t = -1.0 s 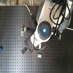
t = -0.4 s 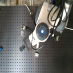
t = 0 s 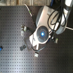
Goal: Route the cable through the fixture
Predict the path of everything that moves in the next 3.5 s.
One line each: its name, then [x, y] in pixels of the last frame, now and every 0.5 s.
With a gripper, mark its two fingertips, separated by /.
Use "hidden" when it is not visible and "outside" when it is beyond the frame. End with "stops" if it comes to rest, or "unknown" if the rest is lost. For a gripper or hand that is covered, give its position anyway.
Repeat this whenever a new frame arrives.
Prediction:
white cable: [62, 28] [61, 27] [60, 27] [60, 27] [60, 28] [59, 28] stops
robot's right gripper: [40, 35]/[40, 35] [39, 33]/[40, 33] [39, 33]/[40, 32] [39, 32]/[40, 32] [39, 32]/[40, 31] [38, 30]/[39, 29] [39, 31]/[39, 31] [39, 31]/[39, 31]

